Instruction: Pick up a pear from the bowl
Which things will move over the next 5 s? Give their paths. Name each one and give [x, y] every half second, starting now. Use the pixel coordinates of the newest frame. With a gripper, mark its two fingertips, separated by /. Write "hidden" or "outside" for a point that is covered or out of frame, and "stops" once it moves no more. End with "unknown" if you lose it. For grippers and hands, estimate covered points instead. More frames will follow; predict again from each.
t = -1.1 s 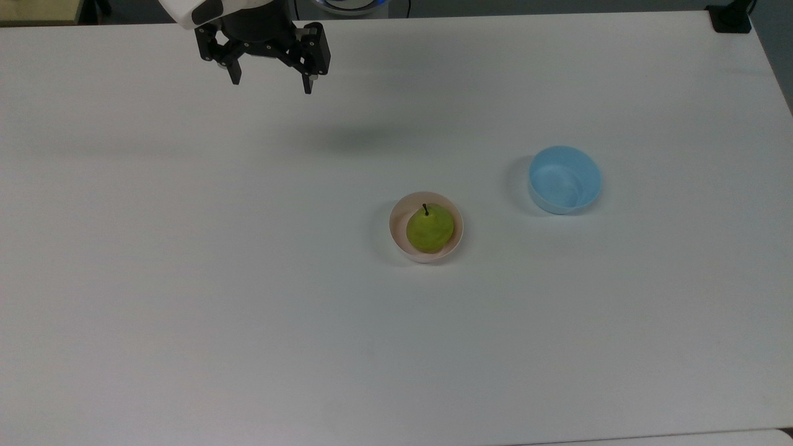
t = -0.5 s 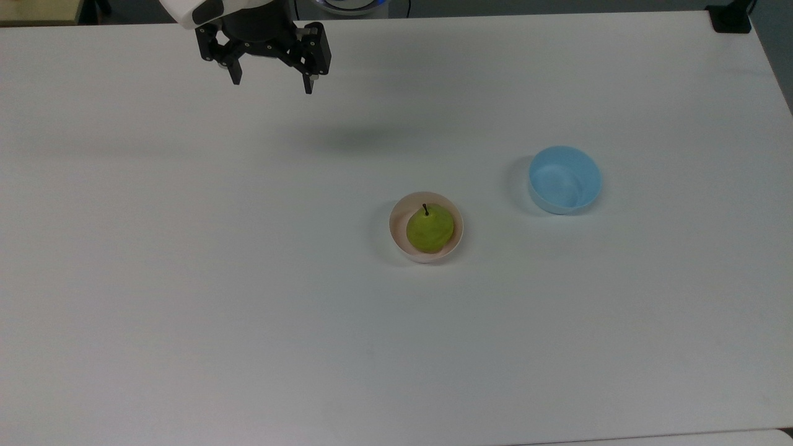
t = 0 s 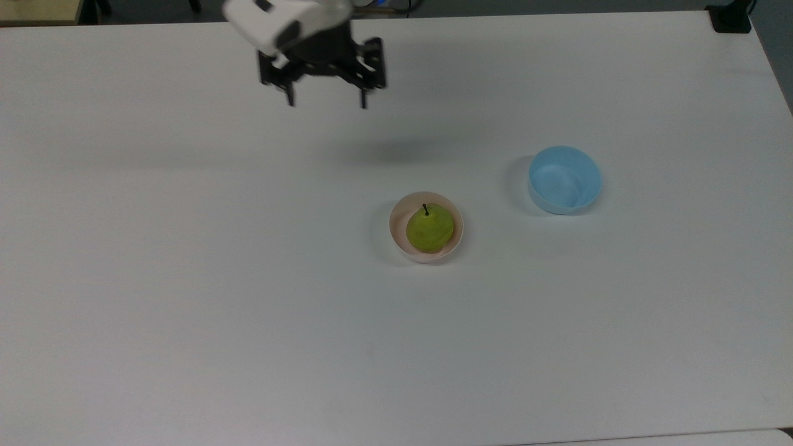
green pear: [430, 228] [430, 228] [431, 227] [434, 227] [434, 229] [389, 200] [324, 155] [288, 138] [294, 155] stops
gripper: [291, 101]/[361, 105] [374, 179]/[435, 176] [402, 219]/[457, 215] [411, 227]/[462, 223] [411, 229]/[456, 227] [403, 227]/[453, 227] [305, 160]/[359, 159] [254, 134]/[305, 128] [264, 153]/[310, 146] [262, 161]/[307, 154] [243, 158]/[299, 151]

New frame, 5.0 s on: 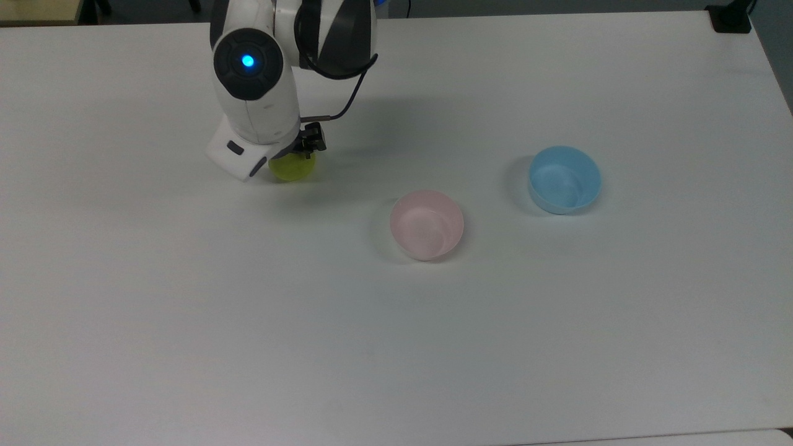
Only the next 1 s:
gripper: [244, 159]/[300, 152] [228, 131]/[293, 129] [243, 69]/[316, 72]

